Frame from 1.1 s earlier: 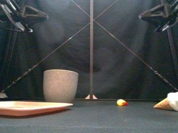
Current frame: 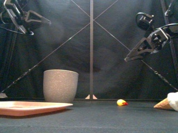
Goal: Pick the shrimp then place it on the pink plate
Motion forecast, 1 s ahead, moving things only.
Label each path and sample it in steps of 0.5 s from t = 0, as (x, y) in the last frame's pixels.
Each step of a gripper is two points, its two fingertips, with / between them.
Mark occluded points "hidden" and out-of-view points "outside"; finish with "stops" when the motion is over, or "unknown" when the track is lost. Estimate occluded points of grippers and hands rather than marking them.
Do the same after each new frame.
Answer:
left gripper: (51, 22)/(50, 24) (51, 24)/(50, 26) (50, 26)/(49, 28)
right gripper: (125, 59)/(127, 61) (122, 79)/(126, 82) (120, 96)/(126, 99)

